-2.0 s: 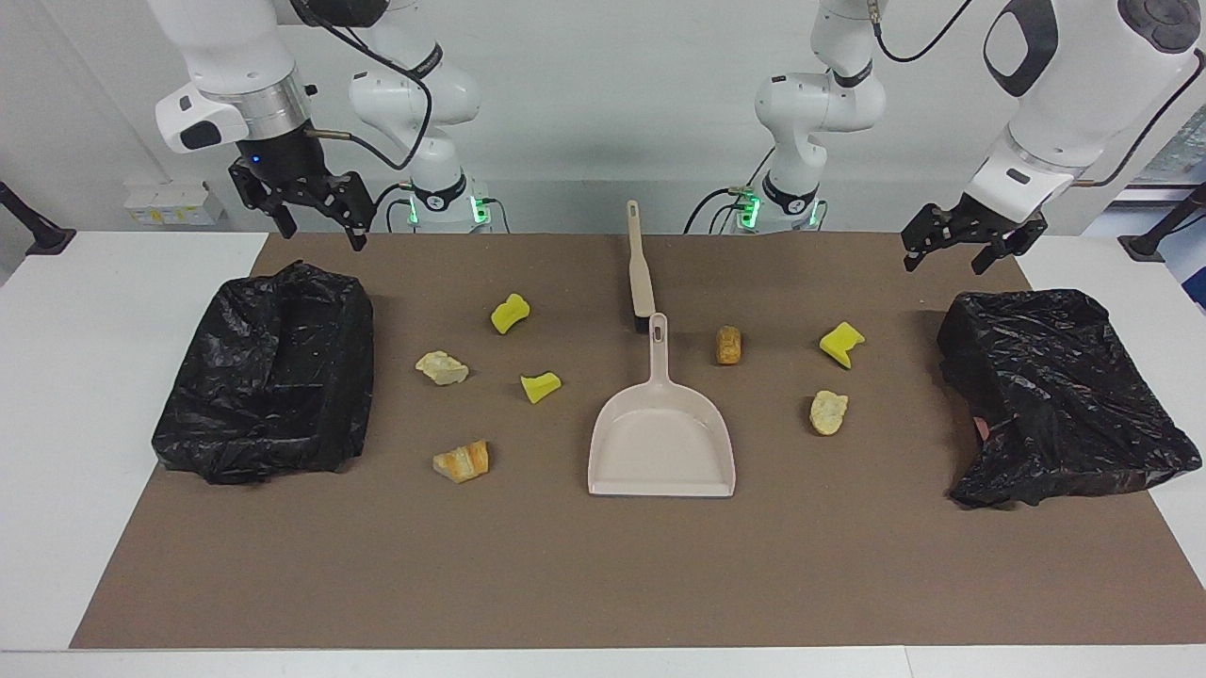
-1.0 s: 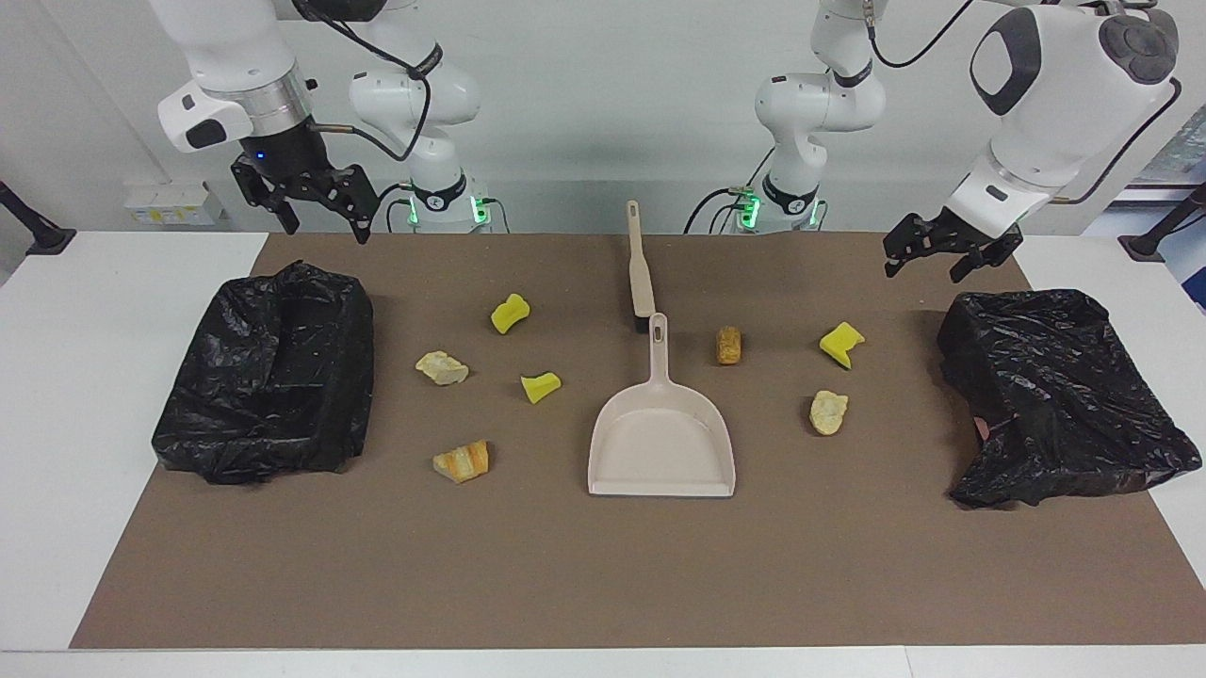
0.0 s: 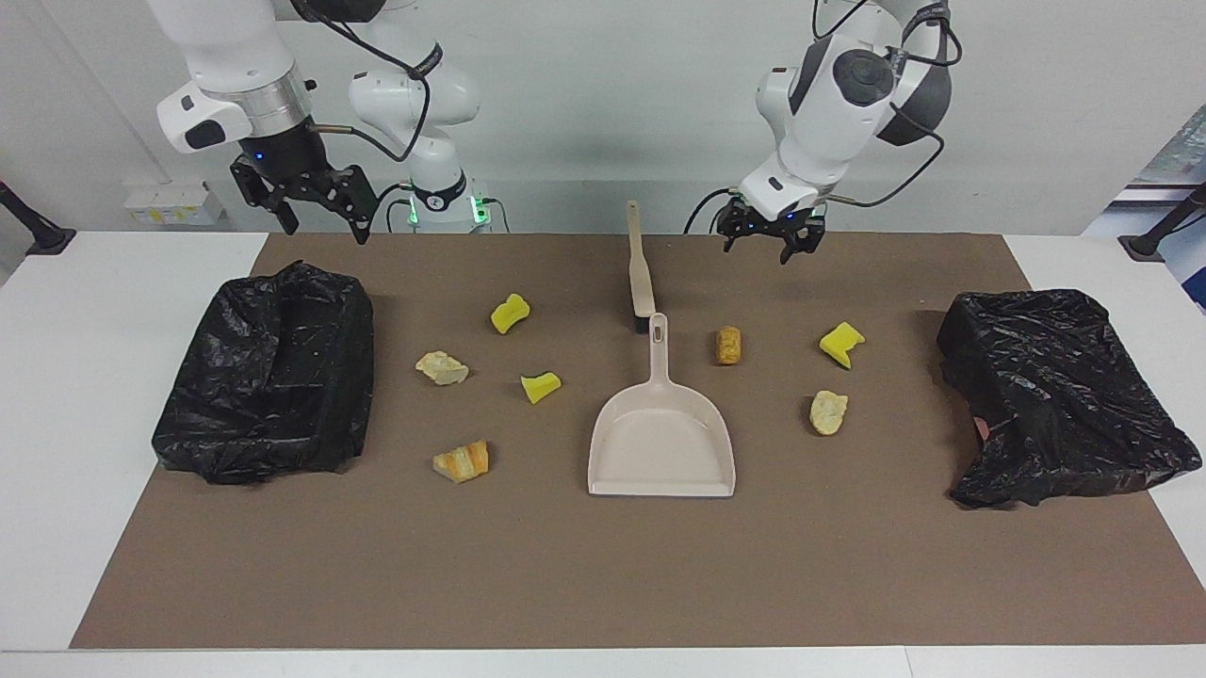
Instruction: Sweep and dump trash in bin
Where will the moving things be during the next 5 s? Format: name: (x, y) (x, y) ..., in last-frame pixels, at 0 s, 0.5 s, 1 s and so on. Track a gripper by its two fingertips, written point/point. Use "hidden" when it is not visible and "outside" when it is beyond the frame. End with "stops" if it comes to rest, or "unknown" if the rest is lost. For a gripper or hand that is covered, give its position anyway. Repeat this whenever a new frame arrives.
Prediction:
beige hand brush: (641, 275) (641, 275) (641, 275) (641, 275) (645, 277) (689, 294) (764, 308) (818, 316) (849, 316) (858, 312) (845, 323)
brown bread roll: (727, 345) (727, 345) (727, 345) (727, 345) (727, 345) (732, 344) (764, 342) (775, 339) stops
robot's left gripper: (731, 249)/(782, 260) (664, 243)/(712, 251) (624, 239)/(668, 244) (607, 238)/(649, 239) (626, 243)/(637, 242) (666, 256)/(677, 253) (728, 268)/(739, 264) (779, 279)/(790, 274) (812, 278)/(823, 273) (835, 274)/(846, 268) (816, 286)/(828, 283)
robot's right gripper: (295, 230)/(361, 239) (298, 230)/(364, 239) (306, 232)/(372, 240) (378, 283)/(442, 288) (488, 310)/(549, 314) (579, 336)/(635, 342) (632, 347)/(684, 350) (627, 344)/(676, 345) (639, 344)/(656, 345) (635, 346)/(652, 345) (614, 347)/(630, 340)

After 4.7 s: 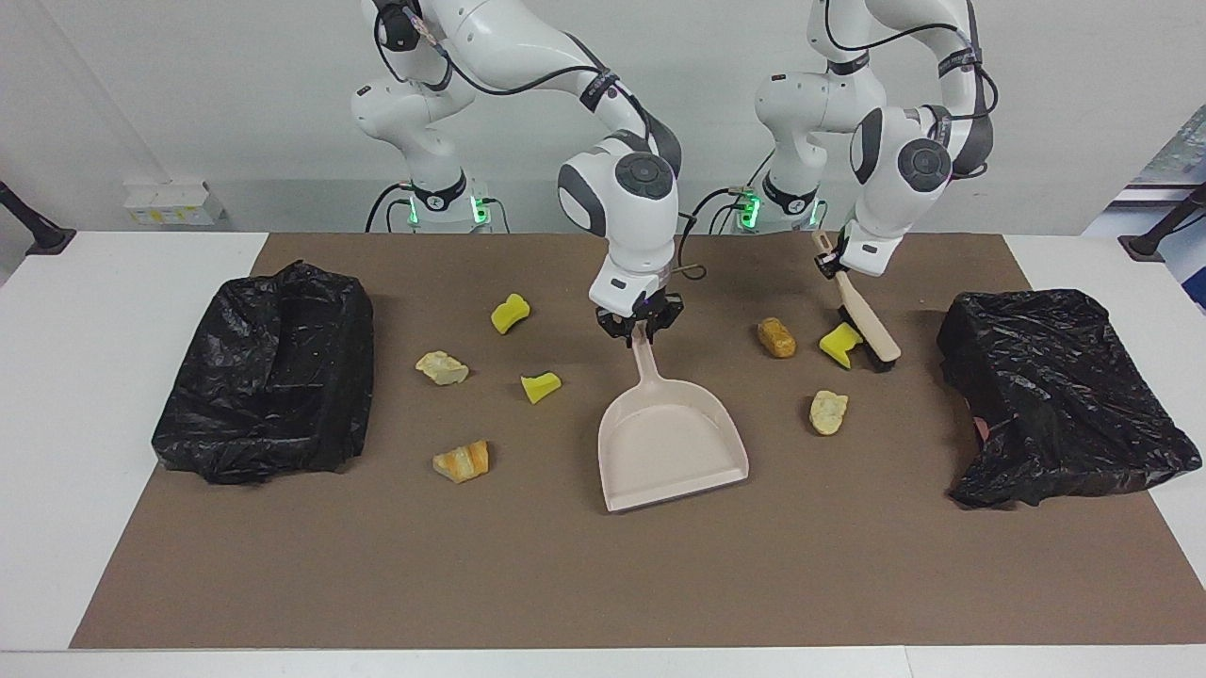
beige dustpan: (669, 433) (680, 418) (667, 398) (664, 382) stops
beige hand brush: (863, 311) (829, 335) (809, 339) (802, 335) (769, 330) (722, 335) (734, 347) (800, 363) (857, 382) (781, 380) (734, 371)
brown bread roll: (776, 337) (773, 341) (769, 341) (766, 341) (738, 337) (694, 334) (682, 336) (691, 340) stops
notched yellow sponge piece: (840, 343) (803, 360) (782, 371) (781, 371) (753, 374) (704, 386) (685, 397) (689, 402) (692, 407) (693, 404) (662, 372)
pale bread slice: (827, 411) (827, 411) (820, 414) (822, 414) (823, 414) (823, 414) (823, 414) (823, 414) (817, 415) (752, 415) (687, 399)
robot's left gripper: (829, 276)/(841, 272) (800, 297)/(812, 294) (783, 304)/(795, 302) (772, 300)/(783, 296) (741, 292)/(752, 289) (700, 293)/(712, 294) (698, 296)/(709, 297) (786, 317)/(798, 317) (834, 337)/(847, 336) (769, 332)/(782, 333) (724, 319)/(737, 323)
robot's right gripper: (629, 346)/(647, 342) (606, 344)/(620, 335) (581, 360)/(588, 346) (578, 361)/(580, 346) (578, 362)/(580, 347) (577, 363)/(578, 348) (577, 363)/(578, 348) (580, 365)/(581, 350) stops

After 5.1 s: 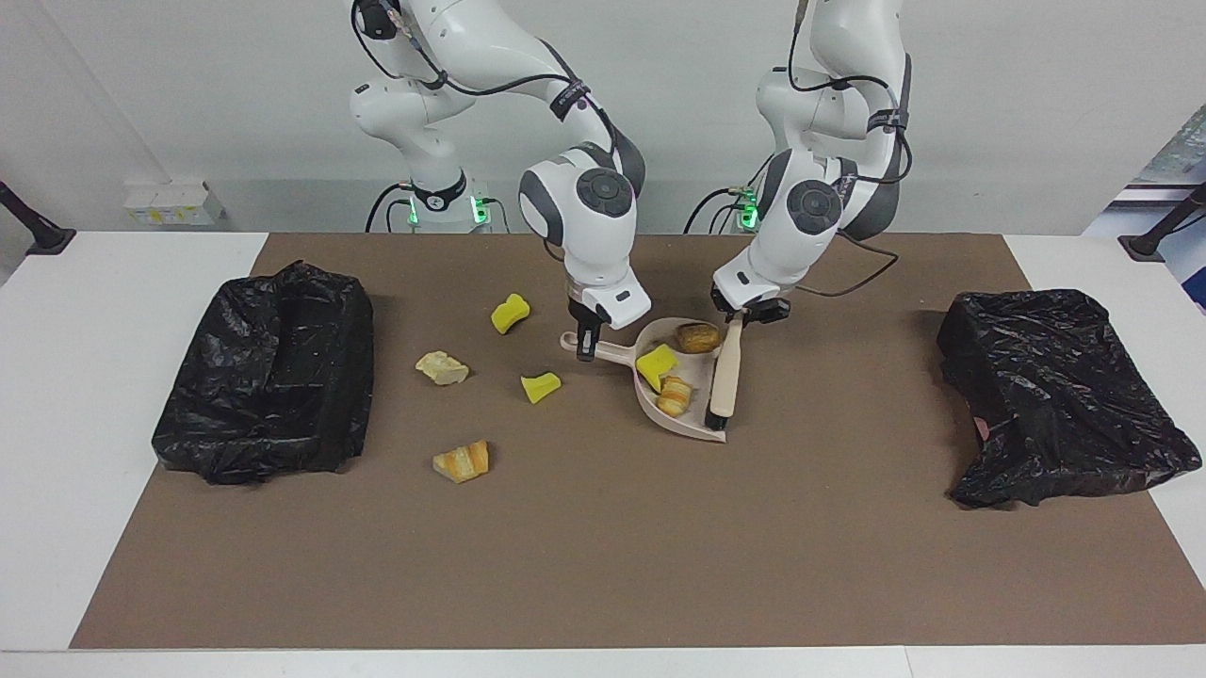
beige dustpan: (671, 375) (660, 375) (594, 380) (481, 359) (361, 338) (288, 325) (236, 318) (234, 312) (213, 280) (239, 283) (344, 343)
beige hand brush: (726, 369) (776, 371) (752, 345) (707, 322) (675, 305) stops
brown bread roll: (697, 337) (680, 337) (622, 341) (518, 318) (408, 296) (335, 286) (293, 285) (316, 302) (311, 303) (309, 303) hidden
notched yellow sponge piece: (656, 365) (643, 367) (579, 371) (468, 349) (351, 328) (278, 314) (237, 309) (274, 325) (278, 328) (281, 330) hidden
pale bread slice: (675, 395) (663, 397) (596, 405) (484, 384) (366, 364) (293, 350) (250, 345) (294, 360) (309, 361) (319, 362) hidden
robot's left gripper: (729, 321)/(742, 325) (763, 322)/(776, 324) (735, 299)/(748, 299) (676, 271)/(688, 270) (652, 268)/(674, 267) (691, 283)/(738, 279) (782, 284)/(835, 283) (875, 283)/(933, 285) (924, 276)/(985, 277) stops
robot's right gripper: (586, 361)/(588, 346) (572, 368)/(573, 353) (503, 366)/(506, 350) (396, 357)/(401, 340) (227, 320)/(235, 303) (112, 282)/(122, 267) (112, 288)/(121, 271) (122, 260)/(134, 243) (89, 198)/(103, 182) (120, 194)/(137, 180) (262, 237)/(284, 228)

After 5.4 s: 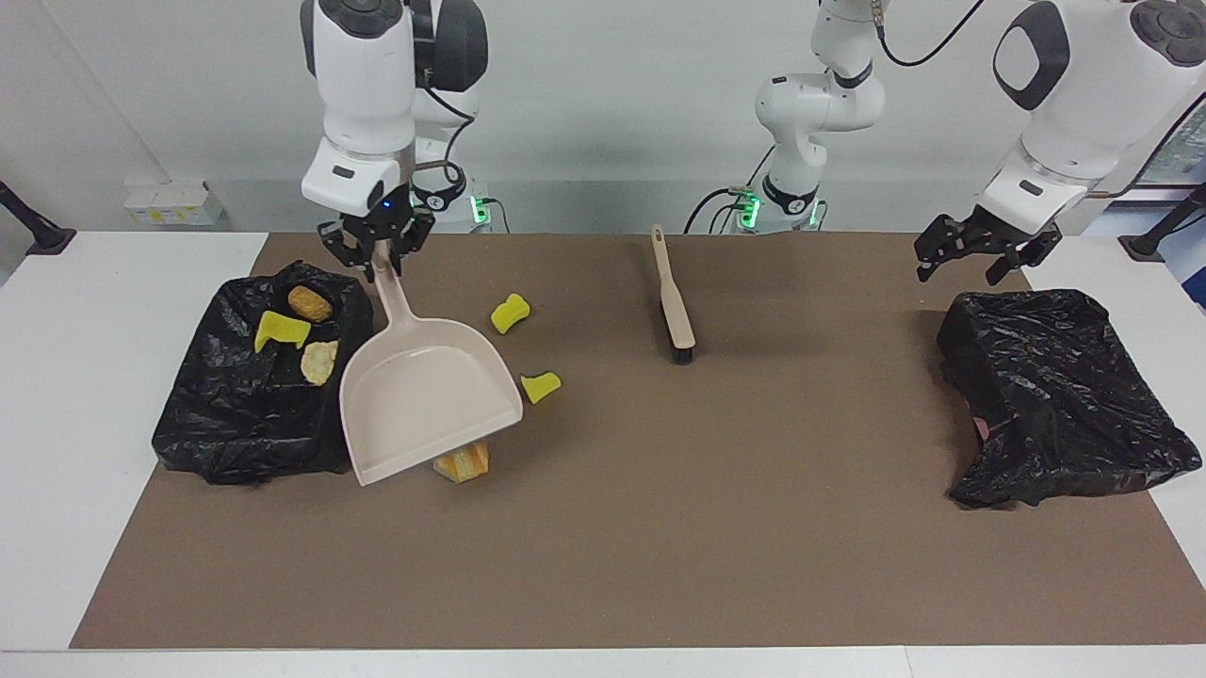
beige dustpan: (426, 386) (554, 467) (627, 469) (700, 471) stops
robot's left gripper: (926, 275)/(990, 278) (929, 276)/(993, 277) (925, 275)/(989, 278) (920, 276)/(984, 279) (907, 275)/(971, 279) (880, 281)/(946, 288) (821, 316)/(885, 320) (750, 357)/(810, 360) (678, 394)/(731, 393) (665, 392)/(715, 390) (681, 392)/(698, 391)
robot's right gripper: (372, 279)/(395, 274) (526, 350)/(549, 349) (636, 365)/(656, 364) (675, 372)/(695, 371) (682, 373)/(701, 372) (668, 372)/(700, 370) (651, 312)/(703, 310) (647, 259)/(693, 255) (643, 245)/(683, 240) (655, 251)/(670, 249) (656, 245)/(669, 244)

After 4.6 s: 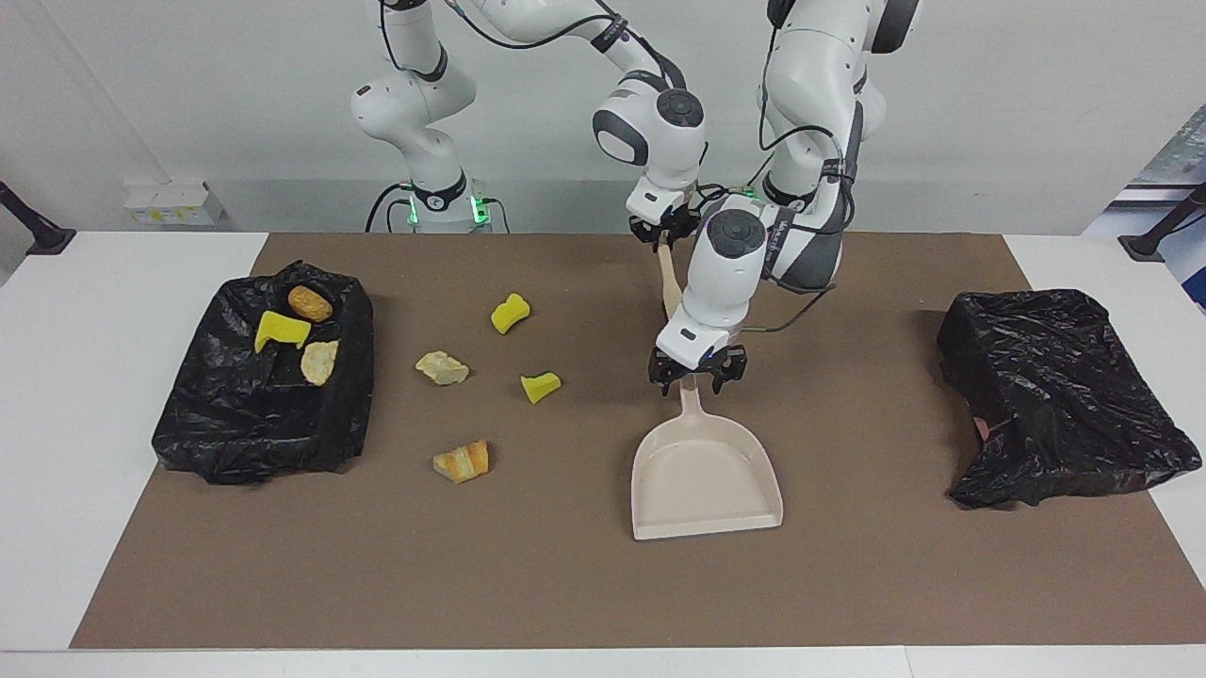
beige dustpan: (705, 471) (703, 466) (706, 461) (711, 453) (713, 432) (701, 402) (679, 386) (661, 383) (656, 375) stops
beige hand brush: (675, 305) (659, 292) (588, 278) (521, 267) (505, 281) (511, 315) (534, 341) (596, 323) (591, 322) (500, 335) (429, 332)
yellow sponge chunk: (509, 313) (509, 313) (509, 313) (509, 313) (510, 314) (520, 344) (549, 368) (624, 357) (656, 349) stops
yellow sponge wedge: (541, 386) (541, 386) (541, 386) (541, 386) (541, 386) (541, 386) (566, 385) (631, 383) (660, 379) stops
robot's left gripper: (666, 392)/(713, 390) (682, 391)/(699, 391) (708, 377)/(726, 381) (750, 377)/(766, 386) (776, 370)/(790, 382) (777, 362)/(785, 376) (750, 348)/(757, 362) (732, 344)/(739, 357) (725, 346)/(729, 359) stops
robot's right gripper: (657, 251)/(669, 250) (653, 242)/(666, 242) (607, 229)/(619, 232) (558, 220)/(568, 227) (544, 228)/(554, 235) (551, 264)/(561, 270) (548, 287)/(560, 289) (583, 270)/(595, 268) (588, 259)/(602, 257) (505, 267)/(519, 268) (437, 267)/(450, 272)

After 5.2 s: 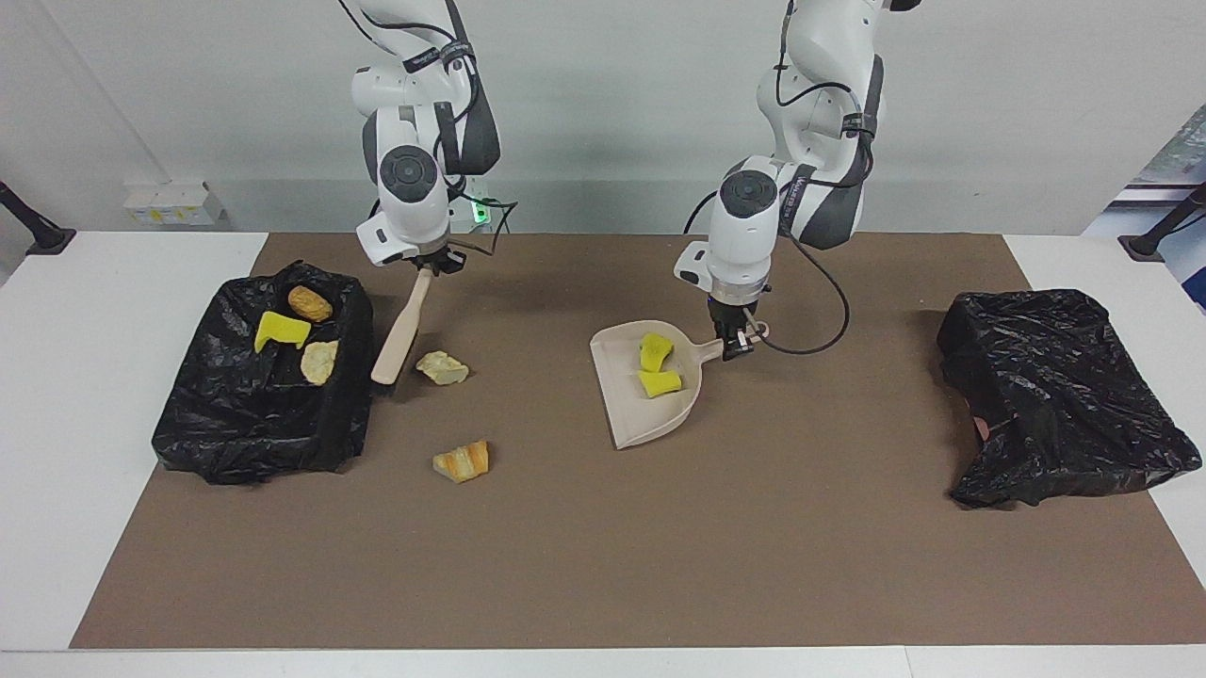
beige dustpan: (652, 377) (650, 380) (650, 380) (650, 380) (650, 382) (650, 382) (650, 382) (650, 382) (648, 382) (659, 388) (673, 397)
beige hand brush: (403, 328) (445, 350) (529, 373) (609, 349) (546, 377) (454, 427) (438, 448) (522, 419) (590, 377) (595, 354) (592, 339)
yellow sponge chunk: (654, 350) (652, 352) (652, 352) (652, 352) (652, 354) (652, 354) (652, 354) (652, 354) (654, 352) (662, 361) (673, 371)
yellow sponge wedge: (660, 382) (660, 384) (660, 384) (671, 382) (672, 384) (673, 384) (673, 384) (673, 384) (676, 383) (683, 393) (693, 405)
pale crumbly bread chunk: (441, 367) (469, 369) (557, 388) (636, 386) (634, 389) (633, 390) (633, 390) (635, 387) (641, 373) (648, 382) (658, 395)
golden croissant piece: (462, 461) (462, 461) (462, 461) (462, 461) (462, 461) (462, 461) (482, 458) (559, 440) (631, 407) (644, 408) (648, 426)
robot's left gripper: (722, 346)/(728, 359) (721, 345)/(728, 358) (720, 343)/(727, 356) (720, 342)/(727, 355) (719, 343)/(727, 355) (719, 342)/(727, 355) (719, 343)/(727, 355) (717, 339)/(726, 351) (716, 340)/(724, 352) (726, 348)/(734, 360) (749, 365)/(758, 378)
robot's right gripper: (424, 269)/(437, 273) (452, 288)/(465, 291) (531, 311)/(543, 312) (596, 288)/(609, 287) (540, 306)/(554, 305) (423, 355)/(438, 354) (408, 380)/(423, 379) (504, 351)/(517, 346) (557, 317)/(569, 311) (552, 289)/(565, 283) (563, 265)/(576, 262)

